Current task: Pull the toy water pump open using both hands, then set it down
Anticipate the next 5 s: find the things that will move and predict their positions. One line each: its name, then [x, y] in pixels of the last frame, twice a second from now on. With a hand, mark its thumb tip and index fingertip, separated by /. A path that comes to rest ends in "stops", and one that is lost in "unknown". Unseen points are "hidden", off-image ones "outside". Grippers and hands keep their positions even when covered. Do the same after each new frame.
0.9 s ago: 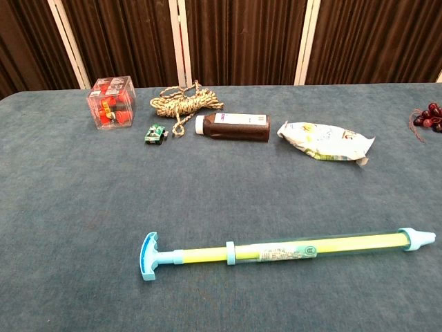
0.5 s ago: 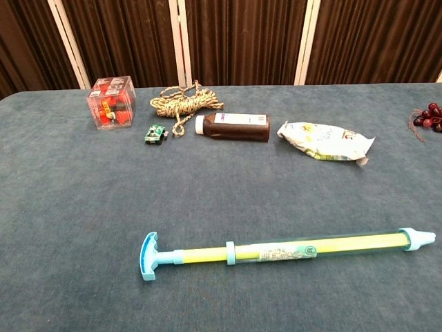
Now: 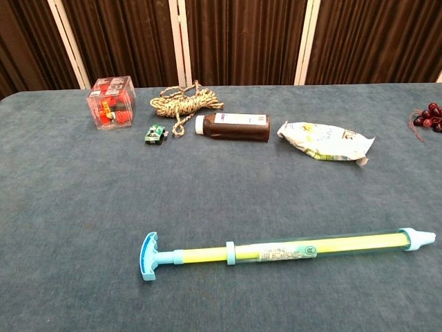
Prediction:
blue and yellow toy water pump: [286, 250] [286, 250] [286, 250] [286, 250] [286, 250] [286, 250] [257, 216] [262, 195] [273, 176] [275, 164] [281, 160]
left robot hand: outside [127, 246]/[170, 165] [168, 253]/[197, 187] [186, 263]/[198, 215] [195, 270]/[197, 235] [193, 278]/[190, 248] [194, 245]/[175, 225] [204, 217]/[180, 197] [213, 193]/[188, 172] [215, 182]/[189, 160] [219, 179]/[192, 157]

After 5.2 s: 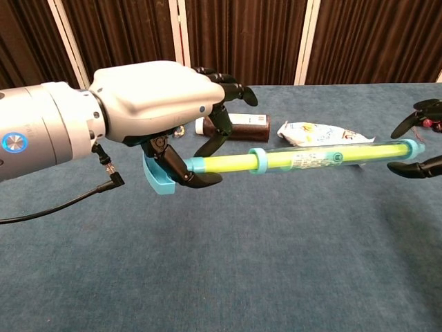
blue and yellow toy water pump: [284, 159] [294, 153] [298, 146] [298, 146] [300, 143] [306, 140] [309, 142] [308, 141] [300, 137] [302, 156] [320, 201]
left robot hand: [222, 178]/[194, 156] [229, 172]/[200, 151] [232, 165]/[203, 143] [231, 165]/[202, 143] [230, 162]/[200, 141] [221, 164]/[192, 143] [200, 172]/[171, 152] [177, 173]/[148, 152] [148, 167]/[121, 147] [121, 180]/[146, 141] [84, 201]/[134, 113]
right robot hand: [387, 165]/[392, 137] [382, 160]/[388, 132] [385, 162]/[392, 132] [399, 151]/[401, 132] [405, 149]/[407, 129] [424, 140]/[427, 121] outside outside outside outside outside

